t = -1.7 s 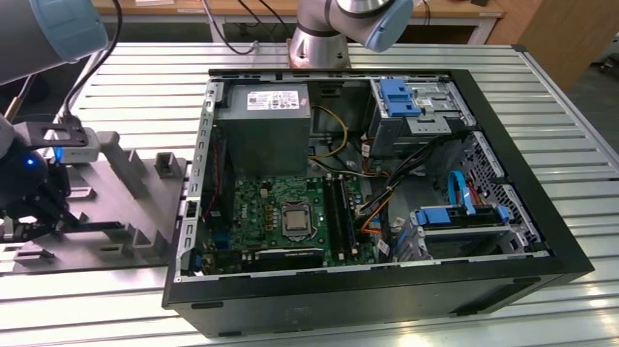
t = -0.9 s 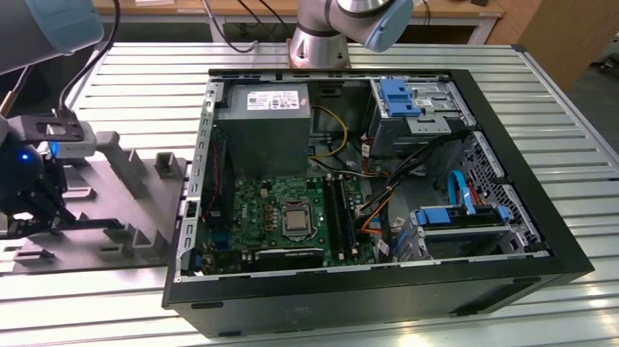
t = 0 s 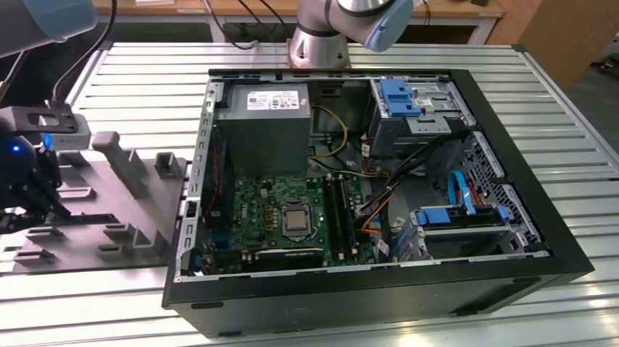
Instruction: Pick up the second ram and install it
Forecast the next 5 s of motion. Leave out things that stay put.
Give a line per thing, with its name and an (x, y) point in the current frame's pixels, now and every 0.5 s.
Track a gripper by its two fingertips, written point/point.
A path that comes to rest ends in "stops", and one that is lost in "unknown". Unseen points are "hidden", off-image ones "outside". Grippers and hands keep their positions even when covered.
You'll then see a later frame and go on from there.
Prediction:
RAM stick: (70, 220) (66, 216) (62, 213) (58, 208) (54, 204) (49, 200) (44, 195) (40, 191) (35, 186) (30, 181) (26, 176)
gripper: (70, 226)/(69, 227) (66, 224)/(66, 224) (62, 220)/(62, 221) (58, 216)/(58, 217) (54, 212)/(53, 213) (49, 208)/(49, 209) (44, 204)/(43, 205) (39, 199)/(39, 200) (35, 195)/(34, 196) (30, 190)/(29, 191) (25, 185)/(25, 186)

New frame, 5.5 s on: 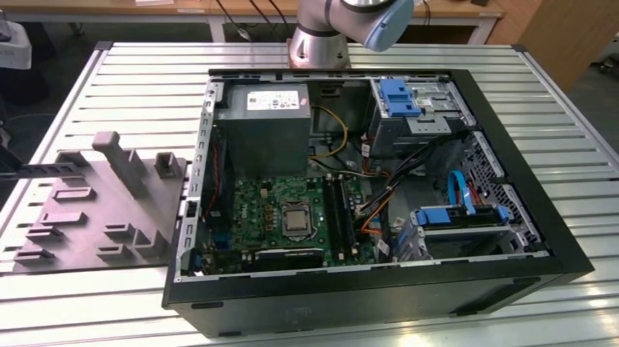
RAM stick: (21, 171) (16, 164) (12, 158) (6, 152) (1, 144) (0, 136) (0, 128) stops
gripper: (20, 180)/(20, 181) (15, 175)/(14, 175) (9, 168)/(9, 169) (3, 162)/(3, 163) outside outside outside outside outside outside outside

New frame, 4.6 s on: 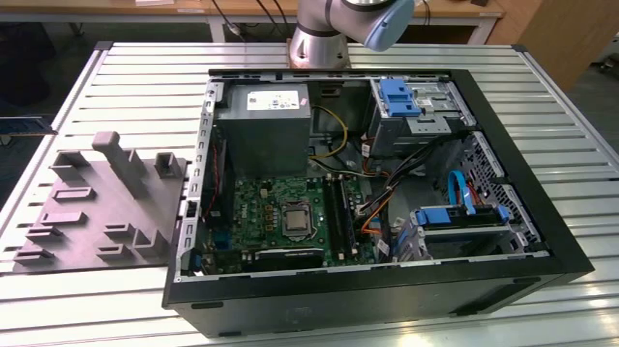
RAM stick: (0, 125) (0, 125) (5, 125) (15, 125) (30, 125) (44, 125) (59, 124) (72, 124) (85, 124) (98, 124) (111, 124)
gripper: outside outside (4, 136)/(3, 137) (17, 135)/(17, 136) (32, 135)/(32, 136) (47, 134)/(46, 135) (61, 134)/(60, 135) (73, 133)/(73, 134) (86, 132)/(86, 133) (99, 132)/(99, 133) (112, 131)/(112, 132)

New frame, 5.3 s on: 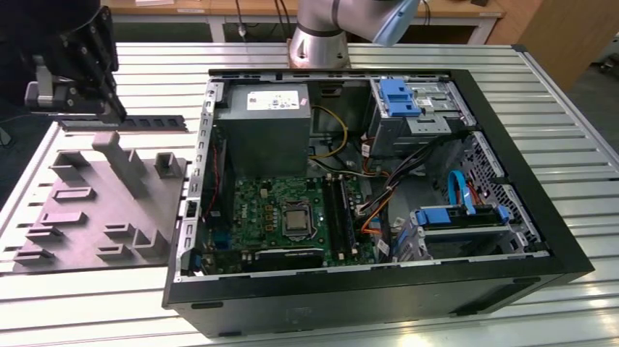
RAM stick: (119, 123) (132, 122) (144, 122) (157, 122) (171, 121) (185, 121) (200, 121) (214, 120) (228, 120) (245, 120) (258, 120)
gripper: (119, 131)/(119, 132) (132, 130)/(132, 131) (145, 130)/(145, 131) (158, 129)/(158, 130) (171, 129)/(171, 130) (185, 128)/(185, 129) (199, 128)/(199, 129) (213, 127)/(213, 128) (228, 127)/(227, 128) (243, 126)/(243, 127) (263, 126)/(263, 127)

